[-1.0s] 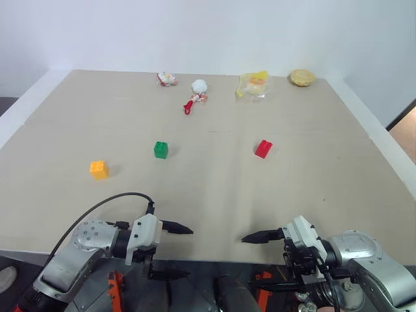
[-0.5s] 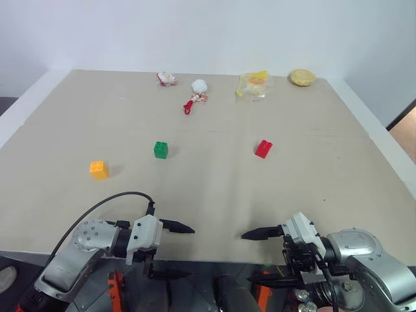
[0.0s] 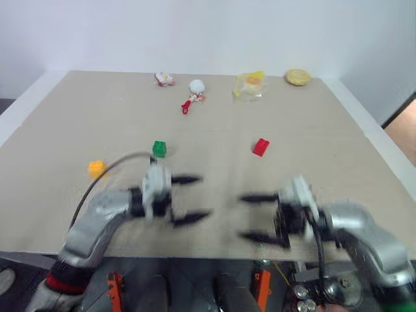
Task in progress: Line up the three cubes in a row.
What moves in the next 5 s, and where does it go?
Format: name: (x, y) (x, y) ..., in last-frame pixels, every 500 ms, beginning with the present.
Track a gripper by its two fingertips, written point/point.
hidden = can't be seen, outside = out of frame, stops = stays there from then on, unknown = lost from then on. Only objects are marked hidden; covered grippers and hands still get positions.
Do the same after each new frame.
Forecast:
red cube: (263, 149) (263, 149) (263, 149) (261, 148) (254, 161) (251, 202) stops
left gripper: (202, 178)/(212, 212) (211, 136)/(231, 158) (211, 131)/(233, 151) (210, 127)/(233, 146) (207, 168)/(216, 199) (205, 176)/(209, 211) (206, 170)/(213, 203) (156, 132)/(183, 139) (154, 138)/(178, 143) (152, 144)/(172, 147) (156, 147)/(171, 148)
right gripper: (239, 198)/(238, 234) (270, 137)/(256, 154) (266, 143)/(253, 157) (264, 143)/(257, 150) (256, 153)/(253, 166) (249, 192)/(250, 209) (247, 190)/(251, 221) (229, 138)/(224, 167) (227, 132)/(220, 159) (225, 126)/(215, 152) (224, 125)/(214, 150)

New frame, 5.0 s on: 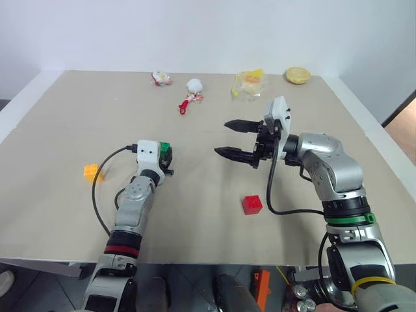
green cube: (163, 150) (194, 180) (214, 207) stops
yellow cube: (96, 172) (96, 172) (96, 172) (96, 172) (96, 172) (96, 172) (96, 172) (96, 172) (107, 175) (170, 198) (183, 205)
left gripper: (156, 147)/(171, 148) (195, 174)/(203, 186) (216, 200)/(221, 216) (218, 200)/(223, 216) (219, 199)/(223, 217) (172, 183)/(185, 198) (113, 167)/(136, 171) (81, 163)/(109, 162) (101, 171)/(117, 173) (173, 192)/(181, 206) (187, 198)/(192, 216)
right gripper: (224, 125)/(214, 150) (239, 160)/(239, 193) (242, 169)/(241, 203) (242, 168)/(240, 201) (242, 166)/(240, 200) (229, 157)/(226, 190) (213, 145)/(209, 178) (202, 138)/(198, 170) (206, 140)/(203, 173) (229, 161)/(231, 195) (237, 167)/(236, 203)

